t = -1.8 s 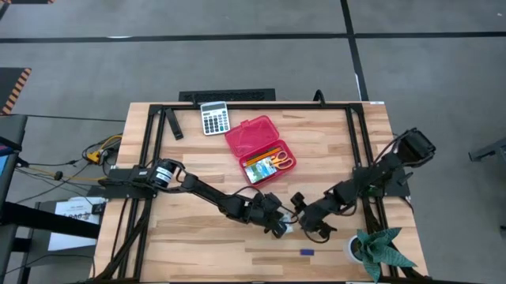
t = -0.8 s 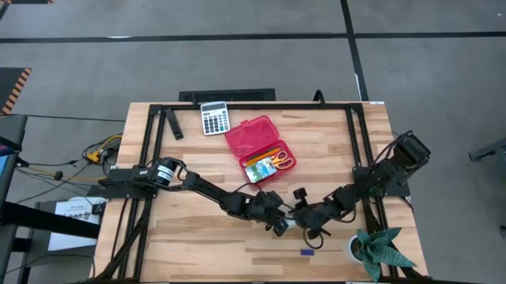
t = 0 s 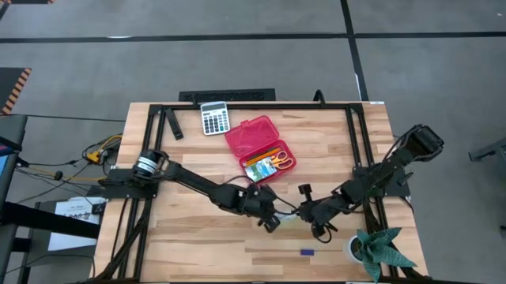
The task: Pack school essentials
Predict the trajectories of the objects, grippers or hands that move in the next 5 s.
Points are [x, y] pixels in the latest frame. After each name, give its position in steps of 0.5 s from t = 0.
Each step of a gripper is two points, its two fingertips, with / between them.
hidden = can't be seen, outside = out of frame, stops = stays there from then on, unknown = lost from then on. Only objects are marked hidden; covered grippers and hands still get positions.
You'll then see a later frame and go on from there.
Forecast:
white patterned packet: [289, 216] [286, 181] [284, 153] [281, 155] [279, 157] stops
robot's left gripper: [275, 208]/[277, 211] [256, 191]/[259, 195] [252, 190]/[256, 195] stops
robot's right gripper: [291, 213]/[291, 213] [293, 171]/[293, 171] [290, 152]/[290, 151] [288, 154]/[288, 153] [286, 162]/[286, 157] [288, 171]/[288, 160] [292, 154]/[294, 145] [287, 161]/[288, 152] [284, 166]/[284, 157] [279, 155]/[279, 147] [287, 165]/[287, 158]

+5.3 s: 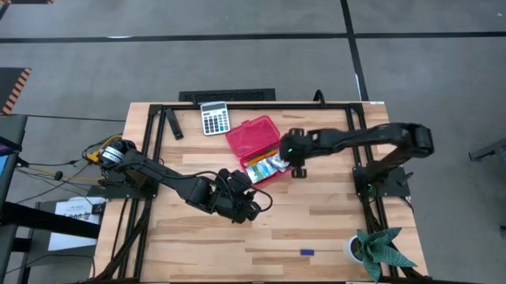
purple eraser: [307, 252] [307, 252] [307, 252] hidden hidden hidden hidden [282, 203] stops
robot's left gripper: [251, 186]/[256, 191] [251, 189]/[255, 194] [250, 191]/[253, 197] [249, 193]/[252, 199] [249, 195]/[252, 201] [249, 195]/[251, 201] [245, 192]/[248, 198] [235, 190]/[238, 196] [228, 185]/[234, 192] [229, 178]/[235, 185] [228, 177]/[234, 183]
robot's right gripper: [286, 161]/[286, 154] [317, 209]/[316, 202] [313, 247]/[311, 235] [306, 260]/[306, 247] [309, 253]/[309, 242] [305, 242]/[305, 242] [294, 216]/[294, 216] [285, 180]/[285, 179] [277, 202]/[278, 192] [286, 207]/[287, 196] [281, 203]/[283, 196]

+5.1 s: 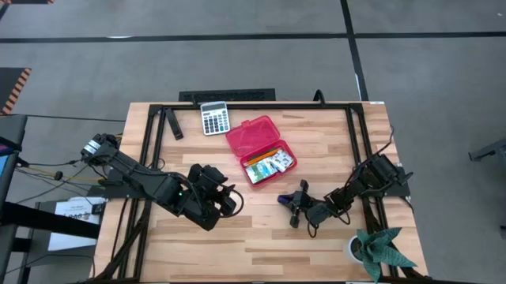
purple eraser: [284, 200] [286, 200] [286, 177] [286, 155] [276, 165] stops
robot's left gripper: [228, 178]/[234, 184] [228, 178]/[234, 184] [228, 178]/[234, 184] [227, 175]/[234, 181] [226, 174]/[232, 180] [225, 174]/[232, 180] [219, 161]/[226, 167] [187, 129]/[191, 136] [197, 146]/[199, 154] [196, 149]/[195, 151] [181, 133]/[181, 131]
robot's right gripper: [282, 202]/[283, 197] [282, 200]/[283, 198] [281, 178]/[282, 175] [283, 154]/[285, 152] [273, 153]/[275, 151] [269, 159]/[275, 152] [280, 147]/[287, 137] [339, 120]/[344, 110] [338, 141]/[341, 132] [335, 140]/[333, 134] [335, 129]/[334, 125]

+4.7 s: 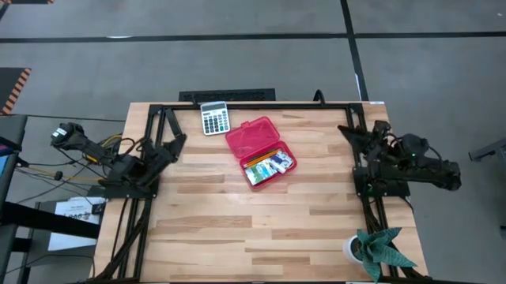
pink pencil case: [260, 151] [260, 151] [260, 151] [260, 151] [261, 151] [258, 153] [256, 154] [248, 159] stops
white patterned packet: [281, 161] [281, 161] [281, 161] [281, 161] [281, 161] [280, 161] [277, 164] [266, 175] stops
purple eraser: [277, 166] [277, 166] [277, 166] [277, 166] [277, 166] [277, 166] [273, 169] [260, 179] stops
robot's left gripper: [189, 138]/[188, 137] [179, 133]/[179, 130] [181, 134]/[181, 132] [193, 146]/[193, 144] [193, 147]/[194, 145] [194, 148]/[195, 146] [199, 153]/[200, 151] [207, 162]/[208, 160] [232, 177]/[232, 177] [239, 190]/[239, 190] [238, 186]/[238, 186]
robot's right gripper: [342, 132]/[338, 127] [316, 131]/[321, 129] [286, 118]/[294, 115] [266, 125]/[273, 120] [272, 127]/[277, 124] [276, 130]/[277, 130] [293, 150]/[293, 150] [277, 176]/[277, 176] [279, 145]/[279, 145] [279, 128]/[279, 128] [273, 119]/[273, 118]

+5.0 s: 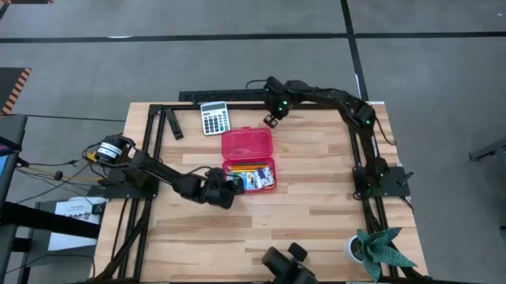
pink pencil case: [248, 159] [248, 159] [248, 159] [248, 161] [247, 164] [244, 172] [242, 180] [240, 188] [237, 190] [237, 193] [243, 194]
white patterned packet: [264, 177] [264, 177] [264, 177] [263, 178] [262, 181] [258, 187] [255, 193] [251, 200] hidden hidden hidden
purple eraser: [258, 180] [258, 180] [257, 180] [256, 181] [255, 184] [252, 189] [248, 195] [244, 200] hidden hidden hidden
robot's left gripper: [238, 186]/[238, 186] [236, 184]/[236, 184] [235, 183]/[235, 183] [236, 183]/[236, 183] [235, 183]/[235, 183] [235, 182]/[235, 182] [234, 180]/[234, 180] [243, 188]/[243, 188] [234, 188]/[234, 188] [219, 172]/[219, 172] [214, 197]/[214, 197]
robot's right gripper: [273, 119]/[273, 118] [266, 127]/[266, 127] [261, 132]/[261, 132] [267, 129]/[267, 129] [266, 135]/[266, 135] [261, 136]/[261, 136] [261, 159]/[261, 158] [259, 173]/[259, 173] [255, 182]/[255, 182] [247, 199]/[247, 199] [255, 203]/[255, 202]

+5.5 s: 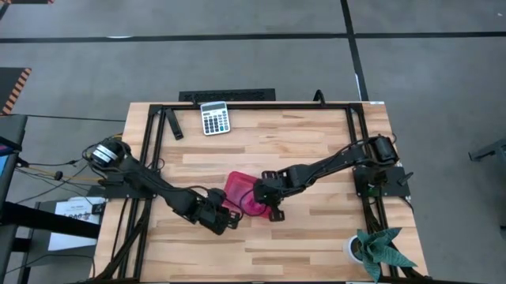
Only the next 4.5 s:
pink pencil case: [250, 196] [249, 195] [248, 194] [253, 192] [259, 191] stops
robot's left gripper: [229, 214]/[229, 214] [220, 208]/[220, 208] [209, 193]/[209, 193] [209, 191]/[209, 191] [196, 165]/[196, 165] [182, 154]/[182, 154] [183, 175]/[183, 175] [186, 192]/[186, 192] [185, 197]/[185, 197] [188, 198]/[188, 198]
robot's right gripper: [268, 200]/[268, 200] [256, 194]/[256, 194] [244, 195]/[244, 195] [245, 186]/[245, 186] [298, 165]/[298, 164] [337, 147]/[337, 147] [334, 163]/[334, 163] [332, 181]/[332, 180] [319, 183]/[319, 183] [319, 181]/[319, 181]

